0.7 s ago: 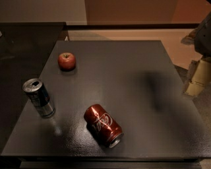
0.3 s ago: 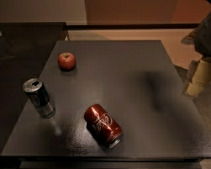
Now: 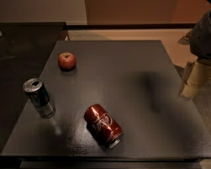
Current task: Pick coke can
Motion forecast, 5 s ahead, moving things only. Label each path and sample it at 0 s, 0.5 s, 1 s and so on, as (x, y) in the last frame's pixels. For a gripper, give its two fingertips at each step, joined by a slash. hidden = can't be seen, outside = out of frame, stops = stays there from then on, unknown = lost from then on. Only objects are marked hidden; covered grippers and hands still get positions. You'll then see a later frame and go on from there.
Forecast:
red Coca-Cola can: (104, 125) (104, 125) (104, 125) (104, 125) (104, 125) (104, 125) (104, 125) (104, 125) (104, 125) (106, 123) (112, 115)
robot gripper with tan fingers: (184, 99)/(180, 42) (163, 107)/(169, 51) (143, 114)/(157, 59) (122, 119)/(145, 66) (103, 120)/(135, 71) (87, 124)/(132, 80) (82, 128)/(128, 88) (81, 133)/(124, 96) (81, 137)/(119, 104) (92, 129)/(114, 111) (97, 121)/(118, 103)

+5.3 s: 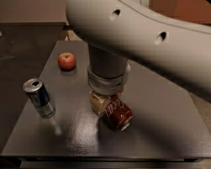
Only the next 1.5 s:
red Coca-Cola can: (115, 110) (121, 92) (126, 78) (129, 71)
robot gripper with tan fingers: (100, 116)/(121, 97) (104, 99)/(125, 80) (107, 86)/(128, 66) (110, 79)/(130, 59)

